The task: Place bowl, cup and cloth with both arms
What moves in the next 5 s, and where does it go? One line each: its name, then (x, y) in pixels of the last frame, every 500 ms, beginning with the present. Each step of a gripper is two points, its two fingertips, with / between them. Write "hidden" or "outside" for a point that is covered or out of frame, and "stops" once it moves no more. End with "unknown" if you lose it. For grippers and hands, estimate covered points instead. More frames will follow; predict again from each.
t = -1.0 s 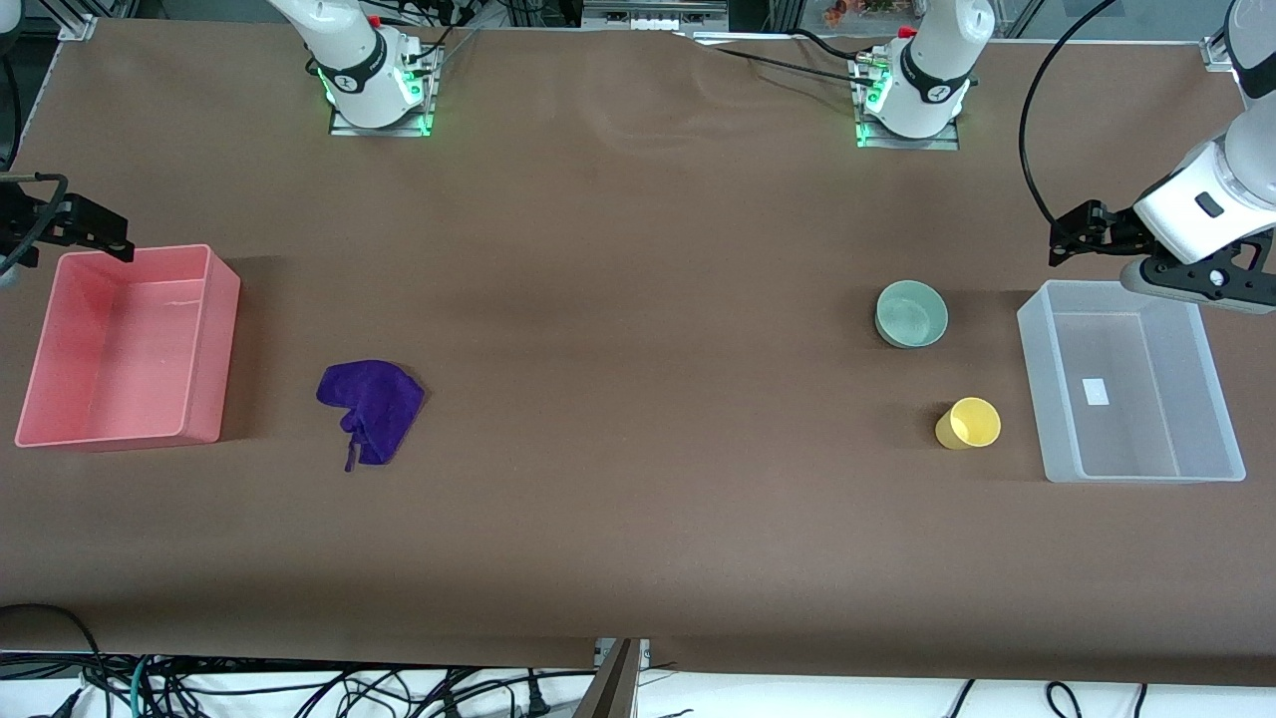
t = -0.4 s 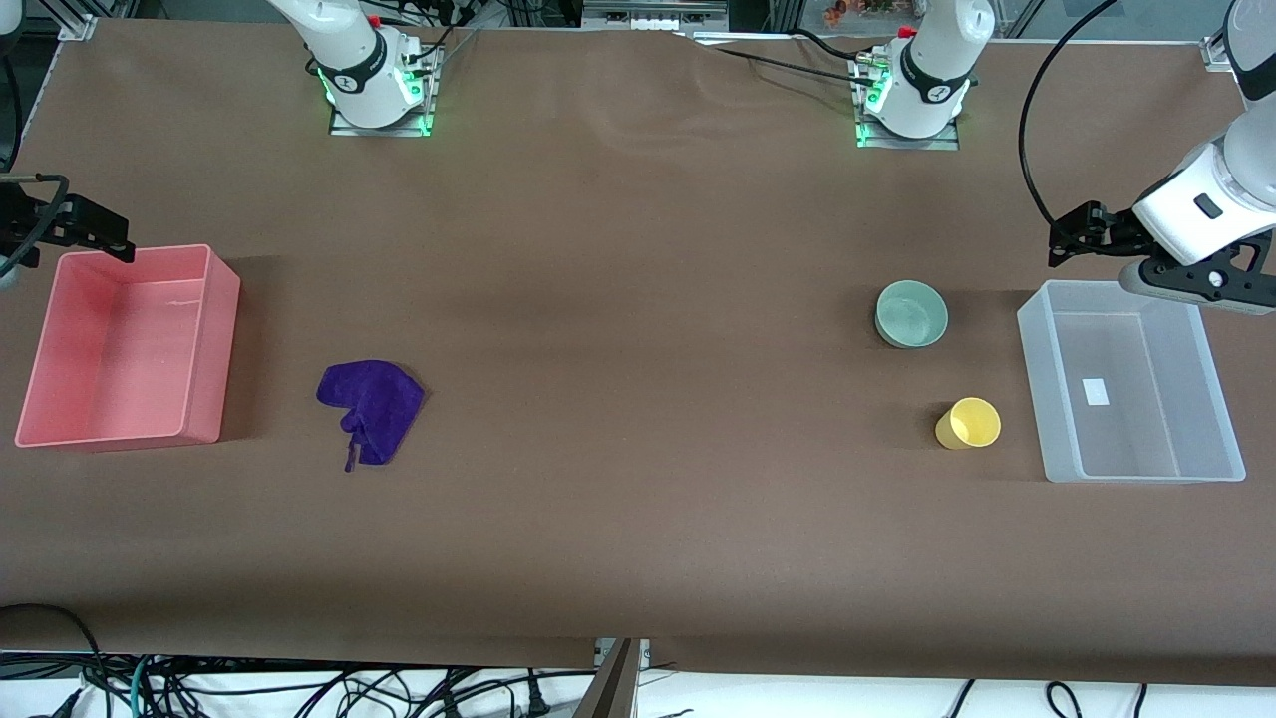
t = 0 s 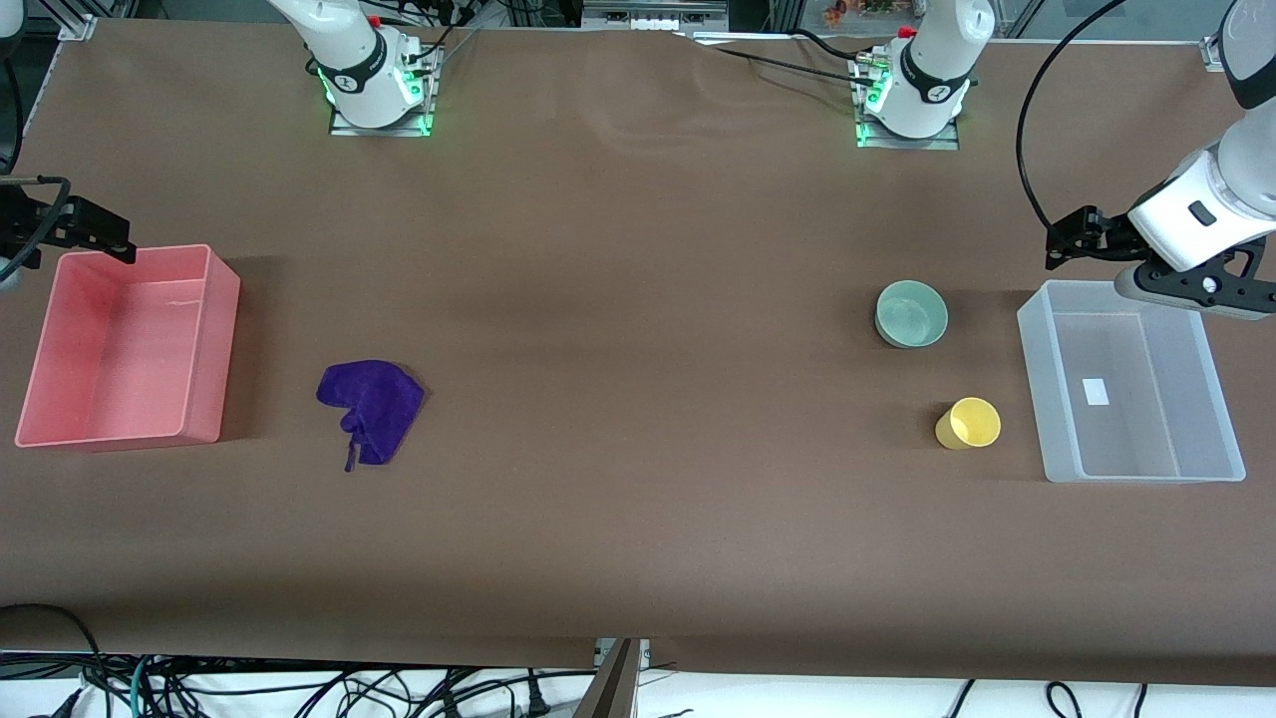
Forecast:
green bowl: (911, 313) (911, 313) (911, 313) (911, 313) (911, 313) (911, 313) (911, 313) (912, 314) (935, 317) (1053, 307) (1121, 345)
robot's left gripper: (1051, 263)/(1128, 277) (1049, 262)/(1126, 276) (1046, 258)/(1122, 272) (1044, 257)/(1121, 272) (1030, 247)/(1101, 266) (963, 311)/(1021, 330) (921, 326)/(968, 342) (928, 334)/(939, 338) (949, 332)/(951, 333) (1095, 328)/(1098, 329) (1146, 369)/(1148, 371)
robot's right gripper: (42, 260)/(129, 256) (42, 261)/(129, 256) (43, 261)/(130, 256) (42, 261)/(129, 256) (44, 262)/(131, 257) (86, 283)/(166, 276) (192, 350)/(255, 343) (285, 384)/(337, 383) (329, 404)/(380, 406) (354, 409)/(386, 410) (356, 411)/(360, 411)

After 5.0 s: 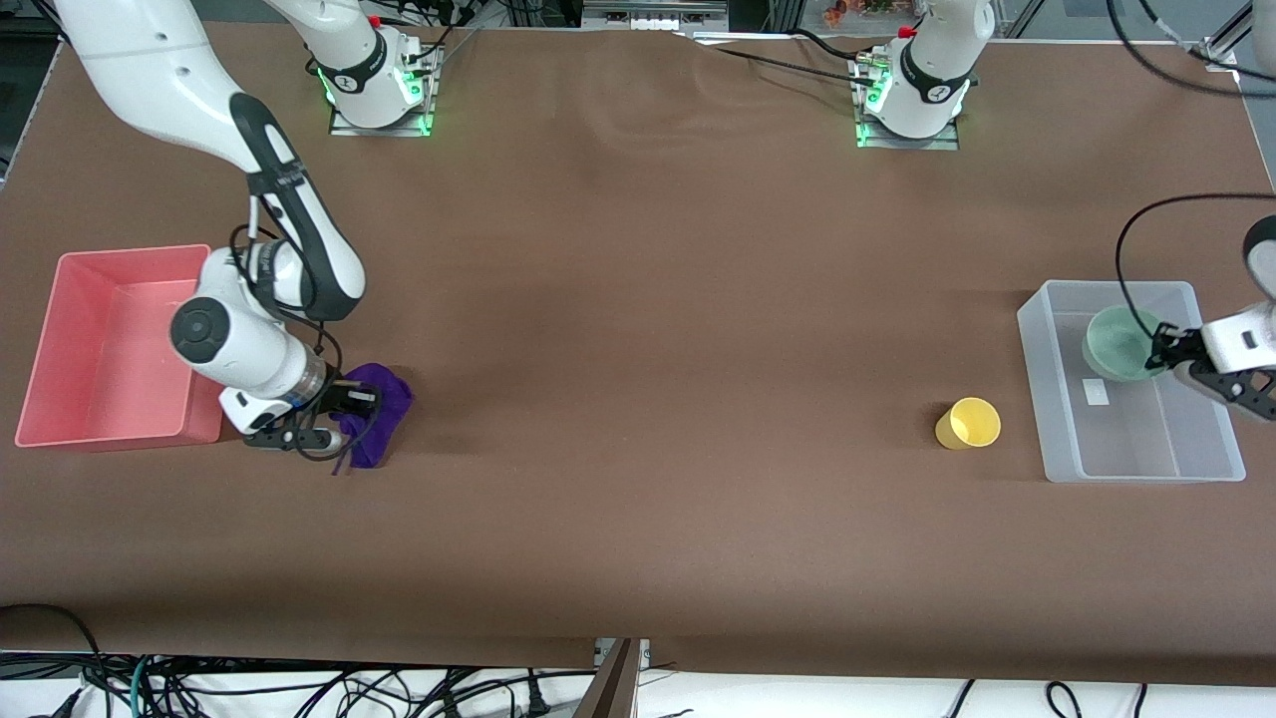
green bowl: (1122, 343) (1104, 367) (1101, 371) hidden hidden hidden hidden (1101, 371) stops
yellow cup: (969, 423) (969, 423) (969, 423) (971, 423) (973, 423) (989, 417) (1043, 393) (1097, 370) stops
purple cloth: (369, 411) (218, 340) (111, 298) (125, 307) (148, 320) (165, 329) stops
robot's left gripper: (1148, 365)/(1150, 366) (1127, 380)/(1149, 393) (1117, 365)/(1170, 400) (997, 405)/(1048, 436) (968, 426)/(988, 440) (1013, 422)/(1015, 423) (1155, 345)/(1157, 347) (1132, 370)/(1136, 373) (1126, 344)/(1166, 372) (1083, 289)/(1153, 316) (1054, 242)/(1132, 258)
robot's right gripper: (359, 412)/(364, 413) (205, 347)/(211, 347) (89, 300)/(95, 299) (143, 318)/(148, 317) (158, 332)/(176, 329) (56, 344)/(122, 329) (94, 295)/(170, 289) (100, 292)/(177, 290) (72, 278)/(155, 278) (74, 260)/(156, 262) (79, 260)/(161, 263)

